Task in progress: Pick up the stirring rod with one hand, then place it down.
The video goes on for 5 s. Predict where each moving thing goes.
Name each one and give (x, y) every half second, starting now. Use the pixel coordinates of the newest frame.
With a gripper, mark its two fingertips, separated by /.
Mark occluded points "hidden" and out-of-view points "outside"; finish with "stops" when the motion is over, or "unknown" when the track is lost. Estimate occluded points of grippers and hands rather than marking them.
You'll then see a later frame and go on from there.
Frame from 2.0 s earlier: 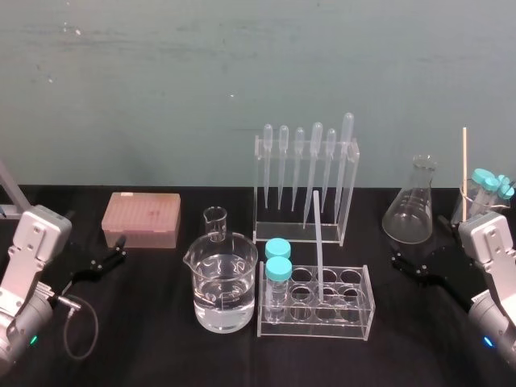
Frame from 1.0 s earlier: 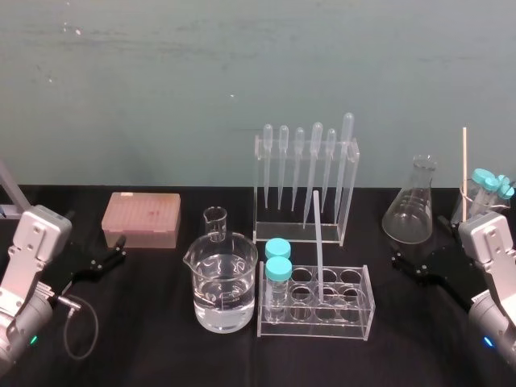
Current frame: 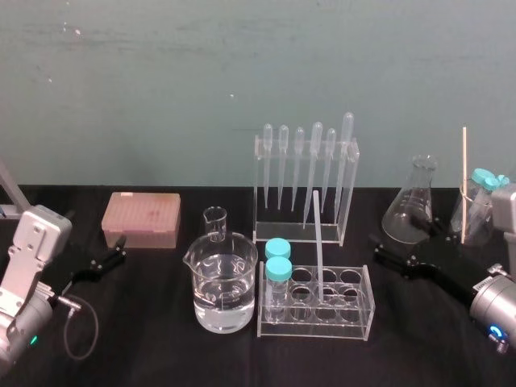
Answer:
translucent white stirring rod: (319, 247) (319, 247) (319, 247) (319, 247) (320, 245) (321, 237) (322, 228) (329, 195) (348, 150) (352, 148) (352, 152)
robot's right gripper: (371, 235)/(411, 216) (324, 238)/(355, 217) (288, 230)/(318, 205) (283, 227)/(313, 201) (288, 223)/(308, 205) (298, 217)/(304, 212) (302, 208)/(305, 206) (316, 166)/(319, 163) (341, 103)/(345, 101) (344, 108)/(348, 105) (342, 113)/(346, 111)

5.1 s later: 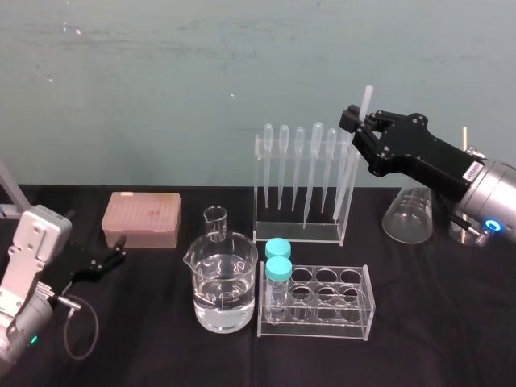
translucent white stirring rod: (352, 153) (350, 158) (350, 161) (347, 171) (345, 199) (339, 218) (332, 226) (328, 234) (327, 243) (323, 249) (318, 250)
robot's right gripper: (342, 114)/(346, 112) (340, 119)/(344, 117) (341, 123)/(344, 120) (339, 125)/(343, 123) (333, 167)/(336, 165) (328, 186)/(331, 183) (319, 191)/(322, 189) (317, 204)/(320, 202) (313, 216)/(316, 214) (312, 217)/(316, 214) (302, 221)/(321, 207)

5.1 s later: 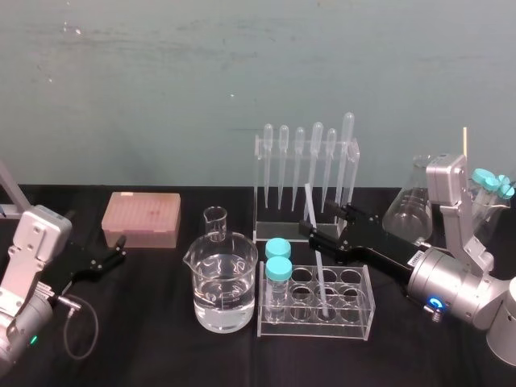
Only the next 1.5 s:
robot's right gripper: (300, 222)/(322, 205) (304, 229)/(337, 207) (396, 226)/(442, 213) (400, 244)/(445, 233)

